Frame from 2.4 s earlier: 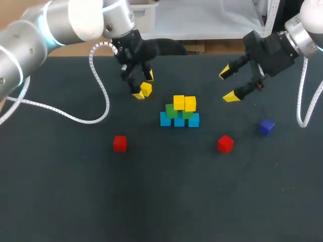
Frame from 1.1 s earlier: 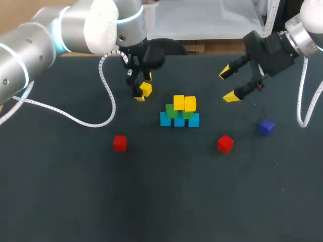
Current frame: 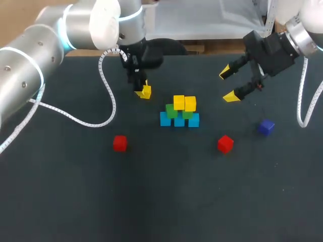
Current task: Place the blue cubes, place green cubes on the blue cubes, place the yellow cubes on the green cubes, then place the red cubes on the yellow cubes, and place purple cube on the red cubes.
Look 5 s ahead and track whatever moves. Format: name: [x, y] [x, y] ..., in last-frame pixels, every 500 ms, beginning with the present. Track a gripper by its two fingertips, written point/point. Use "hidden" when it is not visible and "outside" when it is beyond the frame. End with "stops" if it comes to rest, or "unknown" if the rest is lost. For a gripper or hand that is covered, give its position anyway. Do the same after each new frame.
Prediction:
yellow cube: [145, 92] [142, 95] [143, 102] [147, 105] [151, 104] [150, 104] [153, 102] [158, 103] [164, 108] [168, 108] [168, 108]
robot's left gripper: [144, 88]/[142, 94] [141, 92]/[139, 97] [140, 99]/[139, 105] [144, 102]/[143, 108] [148, 100]/[147, 107] [147, 101]/[146, 108] [147, 99]/[147, 106] [156, 99]/[156, 107] [159, 104]/[159, 112] [164, 104]/[165, 112] [164, 105]/[165, 112]

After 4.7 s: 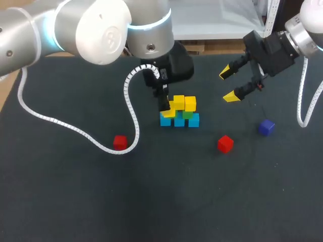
robot's left gripper: [165, 105]/[166, 113] [164, 104]/[165, 112] [163, 104]/[165, 111] [163, 102]/[164, 109] [162, 101]/[163, 108] [162, 99]/[163, 107] [164, 99]/[165, 106] [164, 99]/[165, 106] [164, 99]/[166, 110] [163, 91]/[167, 112] [160, 91]/[164, 112]

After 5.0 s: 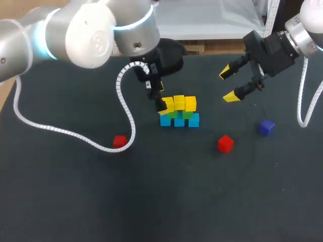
robot's left gripper: [160, 91]/[164, 112] [153, 93]/[157, 115] [151, 95]/[154, 117] [149, 93]/[152, 115] [145, 89]/[148, 112] [141, 97]/[143, 121] [142, 92]/[144, 115] [137, 103]/[138, 125] [121, 119]/[120, 142] [109, 127]/[109, 151] [114, 124]/[110, 147]

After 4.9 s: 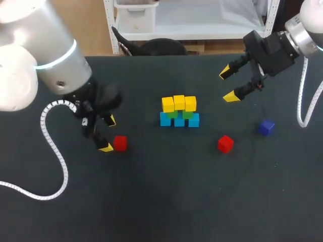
red cube: [120, 144] [120, 144] [120, 144] [121, 145] [122, 146] [122, 146] [122, 146] [122, 146] [122, 146] [123, 143] [131, 132]
robot's left gripper: [112, 125]/[109, 149] [116, 128]/[111, 150] [117, 135]/[113, 157] [120, 132]/[116, 153] [117, 131]/[113, 153] [118, 131]/[115, 152] [118, 133]/[116, 154] [120, 133]/[117, 154] [119, 137]/[118, 153] [119, 142]/[119, 149] [126, 130]/[127, 137]

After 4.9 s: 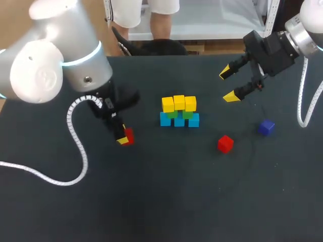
red cube: [127, 137] [141, 121] [154, 105] [163, 96] [166, 93] [167, 93] [171, 96] [177, 102] stops
robot's left gripper: [122, 135]/[123, 142] [138, 117]/[138, 124] [151, 100]/[151, 108] [159, 92]/[159, 100] [163, 89]/[164, 97] [163, 89]/[164, 97] [166, 95]/[167, 103] [171, 100]/[173, 108] [172, 97]/[175, 105] stops

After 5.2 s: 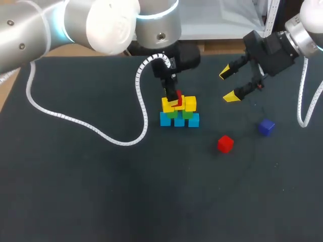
robot's left gripper: [171, 96]/[173, 103] [170, 93]/[172, 100] [170, 92]/[172, 99] [170, 92]/[173, 99] [170, 93]/[173, 100] [170, 93]/[172, 100] [169, 86]/[175, 105] [170, 83]/[175, 103] [171, 79]/[176, 101] [167, 78]/[171, 101] [158, 86]/[162, 112]

